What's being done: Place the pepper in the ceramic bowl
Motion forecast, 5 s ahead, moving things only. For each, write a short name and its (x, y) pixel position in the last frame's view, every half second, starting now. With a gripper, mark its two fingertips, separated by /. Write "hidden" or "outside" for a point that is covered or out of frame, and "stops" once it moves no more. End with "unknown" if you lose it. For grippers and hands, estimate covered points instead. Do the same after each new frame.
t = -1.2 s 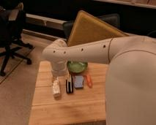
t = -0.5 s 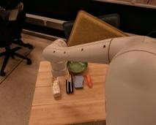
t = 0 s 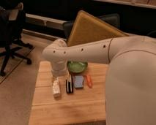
robot's right gripper: (54, 83)/(69, 81) (54, 83)/(69, 81) (55, 82)/(70, 79) (64, 69)/(78, 65) (66, 73)/(80, 68) (82, 73)/(95, 68) (84, 72)/(97, 68) (85, 74)/(98, 72) (87, 75)/(99, 74) (86, 78)/(97, 75) (87, 80)/(97, 77)

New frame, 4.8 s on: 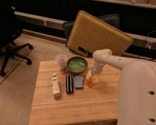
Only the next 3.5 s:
orange-red pepper: (89, 81) (91, 81) (94, 78) (95, 75) (97, 69) (92, 64) (83, 64) (80, 65)
robot's right gripper: (86, 79)/(96, 76) (88, 80)/(98, 77) (90, 78)/(93, 77) (91, 74)/(94, 74) (94, 68)/(97, 67) (88, 63)/(91, 62) (77, 65)/(79, 63) (75, 67)/(80, 62)

